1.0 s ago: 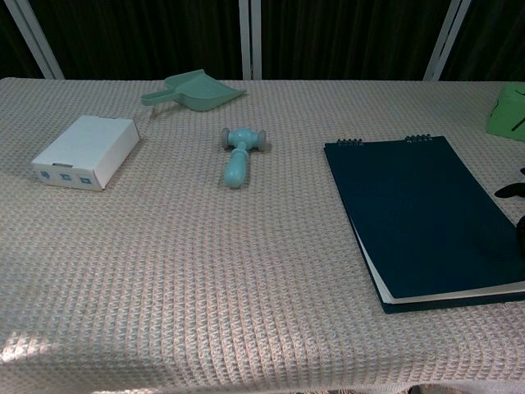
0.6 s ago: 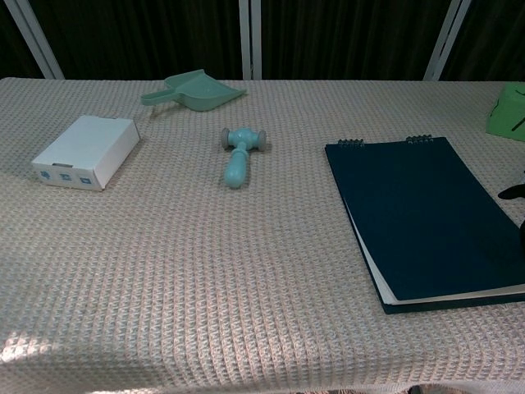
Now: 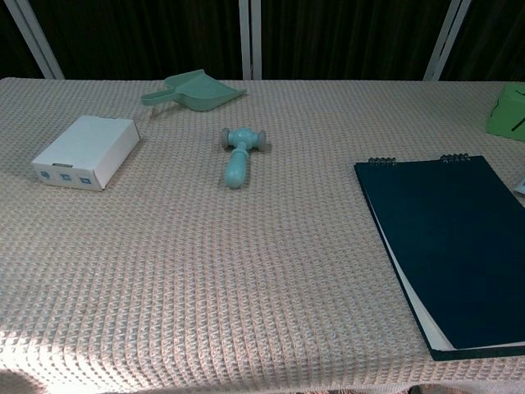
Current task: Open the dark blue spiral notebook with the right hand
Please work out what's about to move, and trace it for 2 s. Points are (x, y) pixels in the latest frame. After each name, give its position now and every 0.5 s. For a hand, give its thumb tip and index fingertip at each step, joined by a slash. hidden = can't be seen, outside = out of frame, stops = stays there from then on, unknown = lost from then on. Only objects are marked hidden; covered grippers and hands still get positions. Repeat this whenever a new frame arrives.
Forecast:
dark blue spiral notebook: (462, 250) (453, 238) (441, 201) (427, 181) (421, 187)
right hand: outside outside (464, 62)/(476, 56) (422, 36)/(430, 31) (402, 40)/(416, 27)

